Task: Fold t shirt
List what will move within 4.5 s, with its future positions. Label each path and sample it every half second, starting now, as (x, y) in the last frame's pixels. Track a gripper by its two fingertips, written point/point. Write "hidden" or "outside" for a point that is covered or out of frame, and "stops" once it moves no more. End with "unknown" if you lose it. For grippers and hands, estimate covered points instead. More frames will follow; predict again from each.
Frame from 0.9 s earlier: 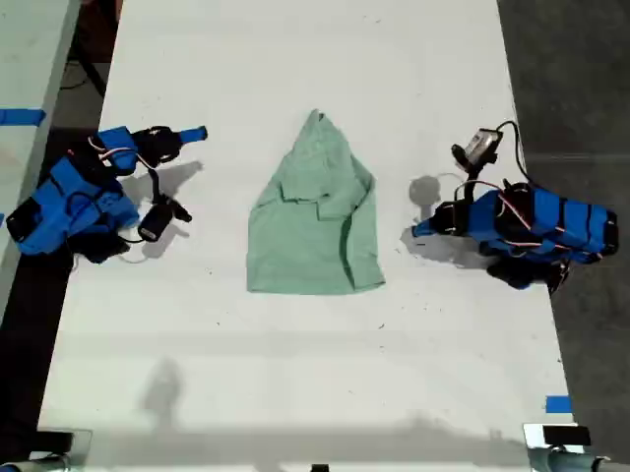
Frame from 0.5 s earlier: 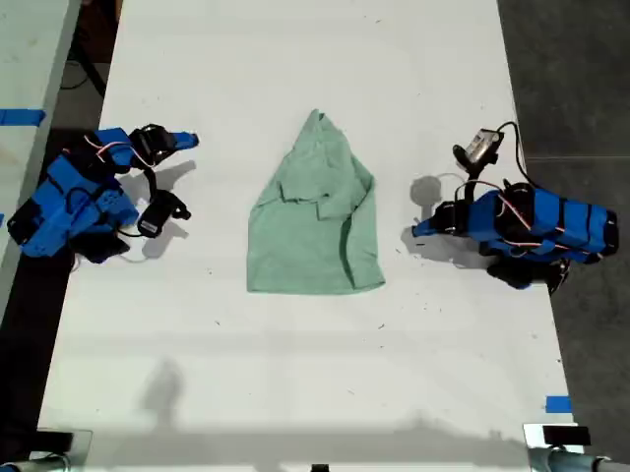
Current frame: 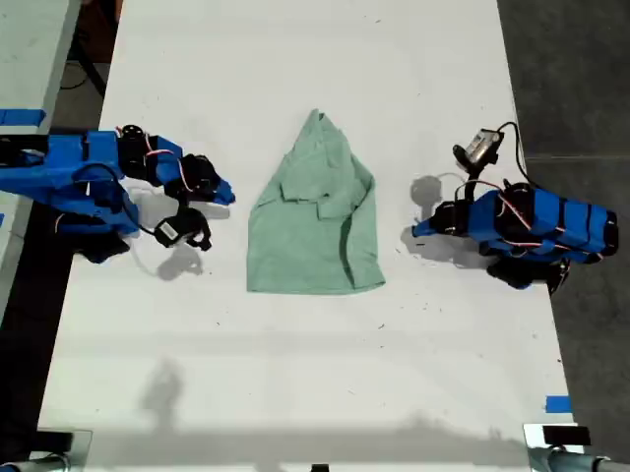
left gripper: (233, 199)/(225, 203) (263, 248)/(238, 250) (260, 252)/(248, 253) (252, 241)/(247, 241) (302, 233)/(289, 232) (325, 214)/(304, 214) (276, 155)/(263, 157) (225, 131)/(220, 135) (212, 135)/(208, 139) (212, 134)/(208, 138)

